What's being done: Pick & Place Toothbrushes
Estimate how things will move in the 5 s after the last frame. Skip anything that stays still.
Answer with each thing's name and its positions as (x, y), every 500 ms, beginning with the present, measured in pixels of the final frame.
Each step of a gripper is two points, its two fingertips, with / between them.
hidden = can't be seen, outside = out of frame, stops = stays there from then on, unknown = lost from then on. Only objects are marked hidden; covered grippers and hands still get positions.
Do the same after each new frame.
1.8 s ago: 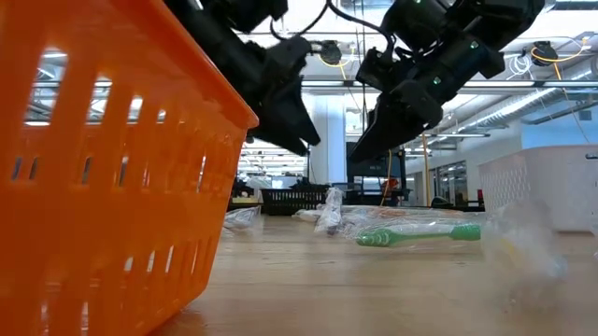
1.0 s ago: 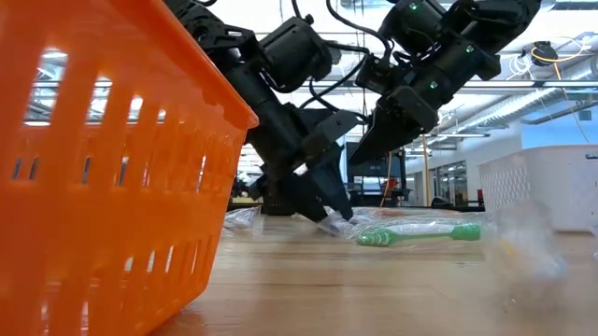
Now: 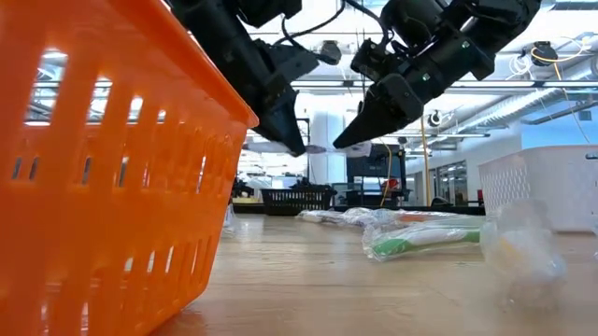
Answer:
wrapped purple toothbrush: (308, 149) (316, 142) (318, 140) (324, 141) (377, 133) (460, 120) (514, 114) (561, 109) (584, 125) (594, 138) hidden
robot's left gripper: (307, 146)/(307, 146) (314, 140)/(315, 140) (316, 138)/(317, 138) (313, 139)/(321, 135) (294, 105)/(303, 99) stops
robot's right gripper: (338, 143)/(338, 143) (340, 145)/(338, 143) (341, 147)/(341, 147) (343, 149)/(343, 149) (394, 134)/(394, 134) (485, 117)/(485, 118) (551, 122)/(551, 122) (593, 100)/(593, 100) outside outside outside

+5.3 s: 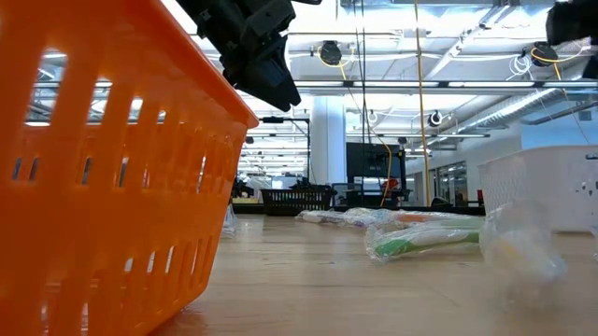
wrapped orange toothbrush: (407, 217) (407, 217) (407, 217) (407, 217) (407, 217) (402, 217) (394, 182) (374, 90) (357, 33) (353, 21) (354, 27)
robot's left gripper: (295, 105)/(303, 100) (295, 105)/(303, 100) (294, 105)/(302, 100) (294, 106)/(302, 100) (294, 106)/(302, 100) (294, 105)/(302, 100) (296, 104)/(304, 99) (320, 78)/(330, 69) (345, 27)/(356, 13) (354, 7)/outside (358, 4)/(358, 3)
robot's right gripper: outside (512, 19)/(500, 43) (441, 142)/(441, 151) (439, 200)/(441, 203) (434, 208)/(435, 211) (448, 228)/(449, 229) (433, 190)/(433, 191) (393, 98)/(394, 98) (371, 47)/(371, 48) (366, 46)/(366, 47) (366, 47)/(366, 49)

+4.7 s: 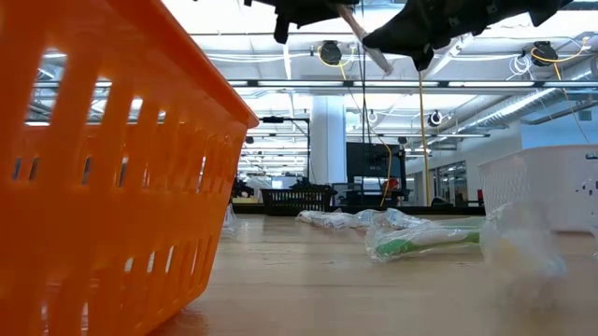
wrapped orange toothbrush: (351, 21) (355, 30) (266, 62) hidden hidden (42, 112) hidden hidden hidden hidden hidden
robot's left gripper: (356, 4)/outside (356, 10)/(357, 9) (281, 52)/(281, 52) (181, 64)/(181, 64) (109, 83)/(109, 83) (70, 121)/(73, 121) (64, 126)/(75, 127) (77, 121)/(95, 124) (138, 122)/(148, 109) (102, 183)/(113, 175) (88, 219)/(98, 217)
robot's right gripper: (366, 46)/(366, 47) (366, 48)/(366, 51) (367, 48)/(368, 55) (370, 55)/(370, 62) stops

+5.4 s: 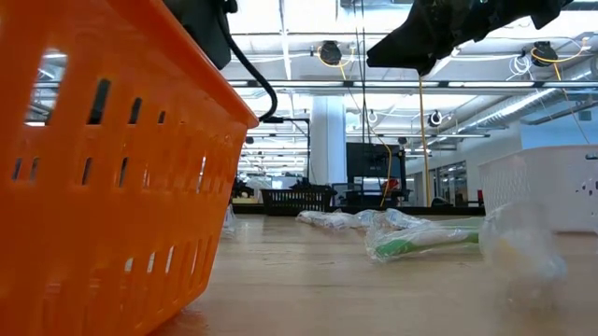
wrapped pale green toothbrush: hidden (136, 259) (126, 165) (253, 93) (316, 60) (336, 54) (356, 48) (355, 54) (353, 66) (344, 90) (329, 122)
robot's left gripper: (75, 240)/(82, 243) (136, 218)/(136, 219) (194, 151)/(195, 150) (292, 73)/(292, 73) (324, 39)/(324, 39) (343, 24)/(343, 24) (361, 29)/(361, 29) (358, 38)/(359, 37) (316, 59)/(323, 55) (301, 71)/(308, 67) (303, 68)/(311, 64)
robot's right gripper: (370, 56)/(370, 62) (370, 56)/(370, 62) (371, 59)/(371, 65) (369, 56)/(370, 63) (366, 46)/(367, 53) (363, 13)/(362, 25) (358, 12)/(357, 21) (357, 22)/(357, 23) (353, 40)/(353, 41) (330, 81)/(330, 82) (312, 122)/(312, 122)

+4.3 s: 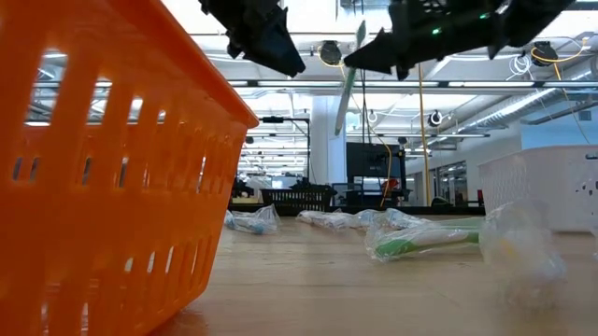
wrapped pale green toothbrush: (350, 77) (335, 109) (319, 140) (314, 156) (299, 172) (275, 190) stops
wrapped blue toothbrush: (373, 219) (373, 219) (373, 219) (373, 219) (373, 219) (373, 219) (373, 219) (373, 219) (374, 219) (375, 218) (367, 196)
robot's left gripper: (301, 71)/(308, 67) (302, 70)/(309, 66) (304, 68)/(312, 63) (304, 69)/(312, 64) (304, 69)/(312, 64) (304, 69)/(312, 65) (297, 77)/(304, 74) (286, 88)/(292, 86) (280, 93)/(287, 91) stops
robot's right gripper: (346, 61)/(347, 62) (320, 106)/(320, 106) (309, 139)/(309, 139) (314, 146)/(314, 146) (310, 143)/(315, 145) (310, 143)/(317, 145) (312, 158)/(315, 163) (339, 176)/(341, 181) (347, 208)/(354, 210) (345, 221)/(350, 224) (346, 216)/(346, 216)

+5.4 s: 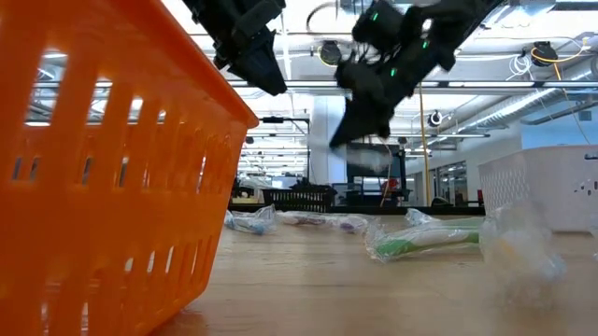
wrapped blue toothbrush: (350, 154) (348, 67) (348, 51) (348, 36) (338, 45) (306, 50) (268, 45) hidden hidden hidden hidden
robot's left gripper: (284, 90)/(291, 87) (308, 63)/(317, 58) (331, 25)/(340, 14) (341, 2)/outside outside (324, 23)/(324, 22) outside outside outside outside outside
robot's right gripper: (335, 141)/(335, 141) (340, 57)/(340, 57) (346, 22)/(346, 22) (347, 15)/(347, 15) (347, 17)/(347, 17) (352, 25)/(351, 29) (354, 37)/(354, 41) (355, 38)/(355, 42) (356, 49)/(356, 53) (356, 54)/(355, 58) (360, 60)/(359, 64)

